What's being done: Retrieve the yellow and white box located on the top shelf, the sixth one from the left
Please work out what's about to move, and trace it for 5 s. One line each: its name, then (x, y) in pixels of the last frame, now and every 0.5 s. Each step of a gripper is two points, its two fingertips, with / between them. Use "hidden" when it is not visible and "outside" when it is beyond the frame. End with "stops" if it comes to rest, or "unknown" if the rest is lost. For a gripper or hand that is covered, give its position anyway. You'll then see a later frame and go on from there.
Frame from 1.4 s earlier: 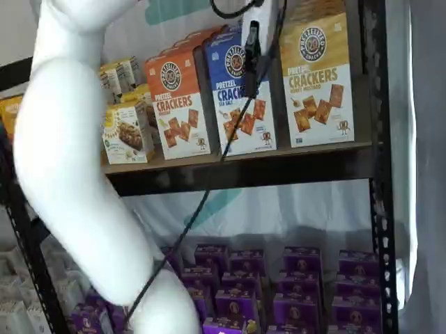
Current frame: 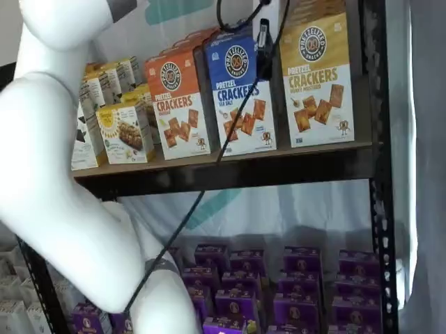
gripper: (265, 76)/(273, 41) (270, 53)/(278, 17) (270, 44)/(279, 9) (278, 44)/(285, 11) (287, 43)/(293, 11) (293, 45)/(297, 16) (299, 47)/(301, 22) (305, 48)/(306, 27) (305, 49)/(306, 31) stops

